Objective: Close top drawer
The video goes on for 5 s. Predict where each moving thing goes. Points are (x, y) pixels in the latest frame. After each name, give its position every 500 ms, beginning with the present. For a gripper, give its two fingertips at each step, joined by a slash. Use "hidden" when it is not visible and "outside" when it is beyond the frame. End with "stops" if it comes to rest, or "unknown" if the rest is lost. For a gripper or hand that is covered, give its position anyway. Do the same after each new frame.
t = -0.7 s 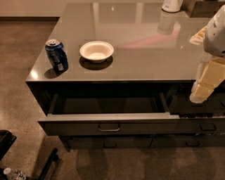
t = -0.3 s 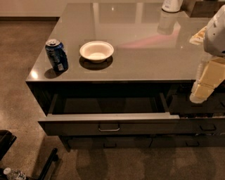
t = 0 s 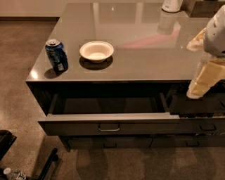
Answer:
robot gripper with yellow fingers: (188, 48)/(191, 96) (179, 74)/(179, 94) (167, 101)/(166, 109) (152, 126)/(152, 132) (147, 136)/(147, 141) (146, 138)/(146, 143) (145, 137)/(145, 142) (145, 136)/(145, 140) (145, 134)/(145, 139) (144, 131)/(144, 136) (143, 128)/(142, 133)

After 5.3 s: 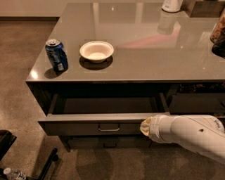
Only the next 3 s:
dark gray top drawer: (109, 115) (109, 113) (109, 109) (108, 106) (108, 103) stops
robot gripper with yellow fingers: (141, 125)/(141, 129) (141, 121)/(140, 125) (142, 113)/(142, 118) (143, 108)/(142, 113) (143, 103)/(142, 108) (142, 104)/(142, 108) (142, 105)/(141, 109)

